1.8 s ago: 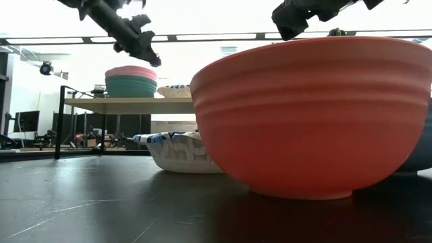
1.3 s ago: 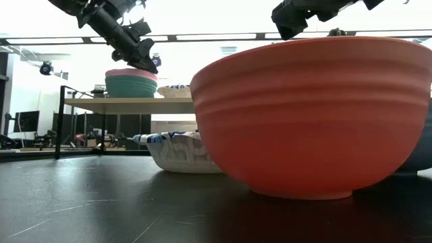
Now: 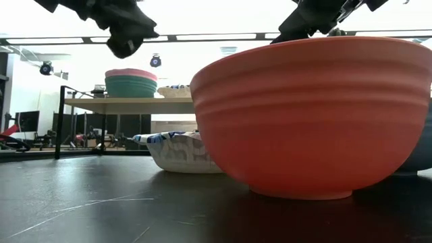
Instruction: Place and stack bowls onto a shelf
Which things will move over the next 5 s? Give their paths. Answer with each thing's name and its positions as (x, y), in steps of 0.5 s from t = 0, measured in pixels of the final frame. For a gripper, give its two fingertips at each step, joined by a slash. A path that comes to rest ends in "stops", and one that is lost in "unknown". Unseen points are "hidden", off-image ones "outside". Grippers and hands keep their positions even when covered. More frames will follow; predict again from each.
blue-patterned paper bowl: (188, 152) (188, 152) (188, 152) (185, 151) (189, 71) (188, 40) (184, 68) (185, 78) (186, 86) stops
left gripper: (159, 36)/(157, 25) (163, 113)/(168, 104) (171, 144)/(180, 137) (168, 142)/(174, 138) (172, 64)/(176, 60) (174, 33)/(176, 30) (174, 61)/(176, 58) (173, 66)/(178, 63) (178, 62)/(183, 59) (182, 66)/(185, 61) (171, 85)/(174, 83)

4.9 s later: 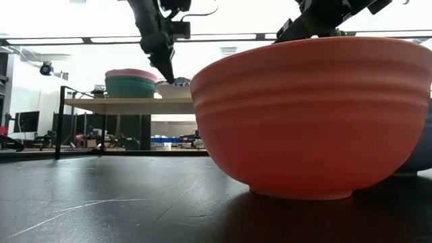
red bowl: (311, 116) (311, 116) (311, 116) (311, 116) (310, 115) (305, 111) (300, 107) (288, 100) (239, 68) (164, 10) (144, 32)
left gripper: (171, 84)/(174, 82) (171, 89)/(175, 86) (176, 79)/(179, 76) (184, 46)/(188, 41) (206, 20)/(209, 9) (209, 42)/(214, 31) (212, 64)/(220, 54) (209, 76)/(218, 65) (186, 54)/(194, 41) outside (123, 26)/(126, 23)
right gripper: (271, 44)/(275, 46) (271, 44)/(275, 46) (271, 44)/(275, 46) (271, 44)/(274, 46) (268, 43)/(271, 45) (270, 37)/(273, 40) (272, 30)/(275, 34) (274, 25)/(277, 29) stops

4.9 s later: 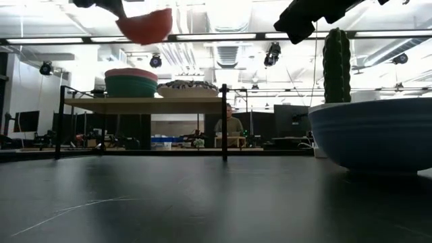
red bowl: (145, 27) (140, 51) (135, 72) (132, 74) stops
left gripper: (123, 22)/(126, 19) (122, 43)/(125, 41) (121, 61)/(124, 59) (119, 63)/(124, 62) (128, 53)/(133, 53) (121, 62)/(128, 60) (120, 63)/(127, 62) (125, 59)/(130, 57) (135, 39)/(139, 34) (149, 14)/(151, 7) (165, 19)/(167, 9)
right gripper: (273, 26)/(277, 31) (273, 31)/(276, 36) (273, 36)/(275, 41) (273, 36)/(275, 41) (272, 36)/(275, 41) (271, 37)/(274, 41) (270, 37)/(273, 42) (268, 36)/(271, 40) (268, 36)/(272, 40) (272, 36)/(275, 40) (276, 43)/(279, 47)

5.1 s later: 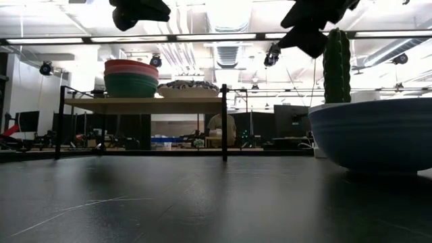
left gripper: (168, 22)/(171, 11) (169, 22)/(171, 11) (170, 28)/(173, 16) (159, 20)/(162, 17) (134, 55)/(138, 53) (115, 55)/(119, 53) (114, 62)/(117, 60) (123, 41)/(127, 36) (143, 4)/(146, 0) (154, 3)/(157, 0) (165, 2)/(167, 0)
right gripper: (277, 45)/(280, 49) (285, 54)/(288, 56) (302, 81)/(306, 82) (290, 80)/(294, 82) (265, 72)/(269, 75) (257, 66)/(260, 70) (255, 66)/(259, 70) (260, 71)/(263, 75) (279, 89)/(284, 91) (299, 100)/(305, 101) (318, 112)/(326, 111)

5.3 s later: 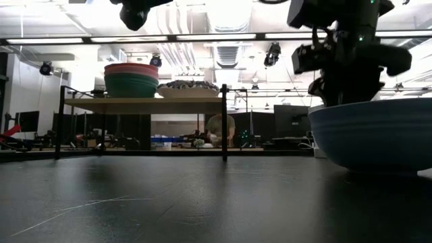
blue bowl: (385, 136) (381, 137) (346, 136) (314, 135) (296, 137) stops
left gripper: (171, 1)/(173, 0) (171, 3)/(173, 0) (176, 12)/(176, 3) (181, 22)/(180, 9) (182, 25)/(182, 12) (165, 44)/(167, 33) (65, 42)/(81, 30) outside outside outside outside
right gripper: (329, 119)/(339, 117) (335, 121)/(341, 119) (317, 118)/(321, 117) (299, 117)/(303, 116) (291, 119)/(296, 118) (282, 108)/(288, 109) (282, 58)/(286, 61) outside outside outside outside

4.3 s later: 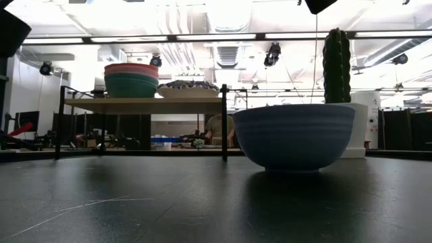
white paper bowl: hidden hidden (138, 3) (182, 18) (188, 58) (186, 72) (188, 80) (188, 82) stops
left gripper: outside outside outside (192, 11)/(190, 7) (195, 50)/(192, 45) (195, 64)/(193, 59) (198, 74)/(195, 69) (196, 74)/(194, 70) (204, 52)/(202, 50) (204, 26)/(207, 23) (193, 24)/(197, 21)
right gripper: outside outside outside outside outside (311, 5)/(313, 15) (309, 3)/(311, 11) (309, 3)/(311, 11) (309, 4)/(311, 13) (308, 9)/(310, 17) (305, 12)/(308, 18)

